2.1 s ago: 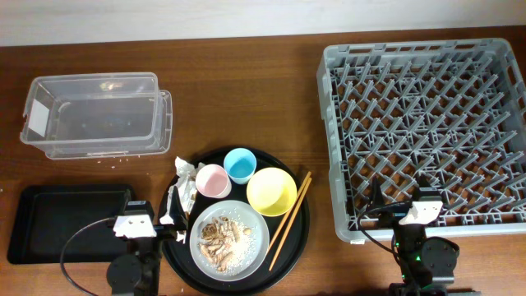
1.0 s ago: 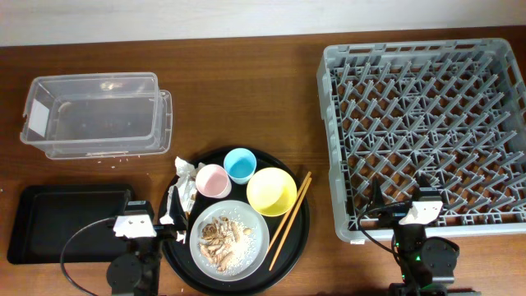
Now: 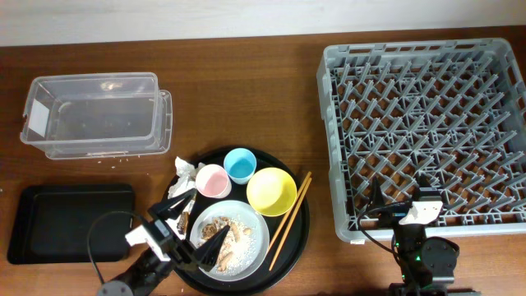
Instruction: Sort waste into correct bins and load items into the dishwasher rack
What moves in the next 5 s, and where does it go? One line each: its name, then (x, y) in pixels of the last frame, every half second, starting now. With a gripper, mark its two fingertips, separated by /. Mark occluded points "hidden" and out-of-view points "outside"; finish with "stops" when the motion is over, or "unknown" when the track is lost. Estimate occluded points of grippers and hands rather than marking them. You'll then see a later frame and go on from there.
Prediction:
large white napkin: (178, 209) (178, 209) (178, 209) (178, 209) (178, 209) (177, 207) (162, 186) (93, 123) (109, 123) (114, 123) (114, 123)
robot's left gripper: (195, 190)/(227, 224) (173, 172)/(211, 182) (156, 189)/(196, 184) (147, 212)/(178, 200) (160, 207)/(181, 198) (176, 202)/(176, 202) (163, 186)/(163, 186) (83, 116)/(83, 116) (75, 95)/(103, 72) (143, 174)/(162, 159) (157, 210)/(173, 200)

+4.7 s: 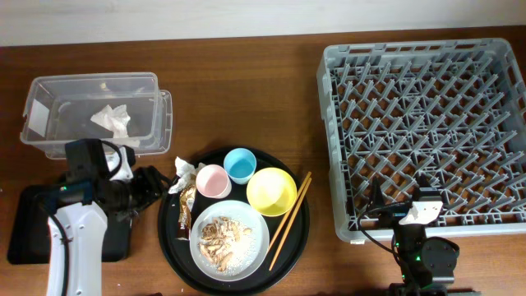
gold and brown wrapper: (187, 206) (187, 206) (187, 206) (185, 208) (184, 210) (177, 197) (107, 87) (118, 100) (127, 111) stops
robot's left gripper: (151, 196)/(171, 182) (167, 204)/(184, 197) (174, 206)/(187, 201) (177, 207)/(190, 202) (179, 207)/(185, 206) (174, 195)/(174, 195) (97, 83)/(97, 83) (77, 108)/(108, 82) (163, 181)/(175, 174) (174, 190)/(186, 184) (182, 186)/(194, 179)

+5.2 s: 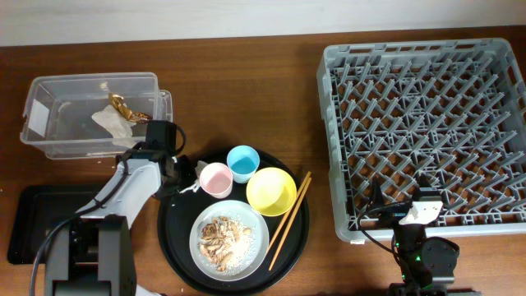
small crumpled white tissue: (190, 177) (187, 167) (122, 86) hidden (113, 123) (113, 123) hidden (113, 123) stops
robot's left gripper: (181, 185)/(189, 180) (174, 173)/(174, 173) (115, 103)/(115, 103) (71, 127)/(102, 99) (156, 179)/(177, 166) (167, 180)/(201, 173) (147, 174)/(192, 161) (97, 198)/(136, 166) (79, 219)/(111, 179) stops
robot's right gripper: (376, 178)/(419, 177) (376, 178)/(419, 177) (376, 178)/(419, 177) (376, 178)/(419, 177) (376, 178)/(419, 177) (376, 178)/(419, 177) (376, 178)/(419, 177) (376, 178)/(419, 177) (347, 191)/(376, 174) (351, 207)/(351, 188) (299, 142)/(314, 124)

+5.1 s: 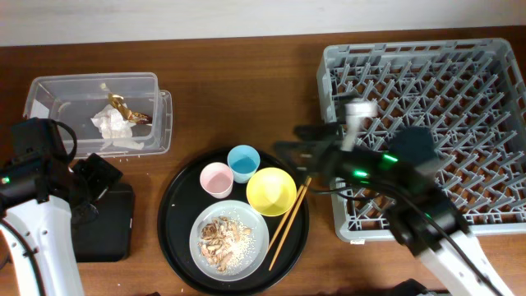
pink cup: (216, 180) hidden hidden hidden hidden hidden hidden hidden (358, 150) (365, 154) (374, 159)
blue cup: (243, 164) hidden hidden (243, 164) (242, 164) (237, 165) (235, 165) stops
robot's right gripper: (272, 145)/(293, 130) (181, 190)/(215, 160) (172, 209)/(204, 179) (186, 207)/(209, 185) (196, 196)/(200, 192) (199, 192)/(201, 191) (182, 188)/(182, 188) (383, 94)/(383, 94) (375, 135)/(375, 135) (384, 144)/(384, 144) (403, 140)/(416, 160)

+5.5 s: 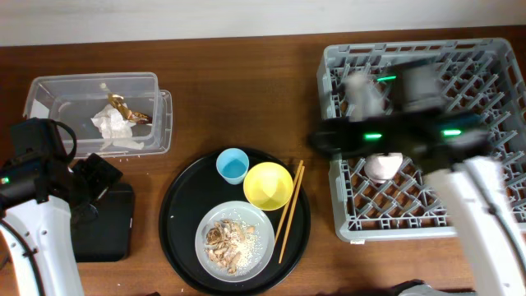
blue cup: (233, 166) (233, 166) (280, 150) (360, 124) (397, 116) (406, 121) (417, 129) (424, 136) hidden (422, 141) (422, 141)
robot's right gripper: (310, 139)/(338, 135) (198, 183)/(223, 170) (213, 176)/(219, 173) (285, 114)/(286, 114) (425, 121)/(425, 121) (430, 117)/(430, 117) (431, 122)/(431, 122) (453, 148)/(457, 156) (302, 158)/(321, 155) (229, 191)/(246, 185) (242, 185)/(250, 182)

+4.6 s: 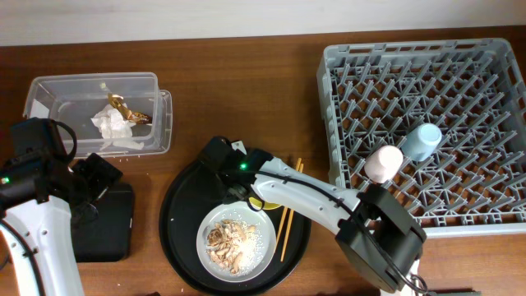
yellow bowl: (268, 186) (267, 182) (333, 153) (413, 151) (414, 159) (435, 172) (441, 178) (441, 182) (441, 186) stops
robot's right gripper: (230, 190)/(245, 185) (243, 185)/(249, 184) (269, 147)/(269, 147) (419, 137)/(419, 137) (410, 143)/(410, 143) (445, 156)/(443, 169) (468, 160)/(474, 179) (463, 156)/(466, 159) (449, 178)/(449, 178) (467, 187)/(467, 187) (447, 173)/(447, 173)

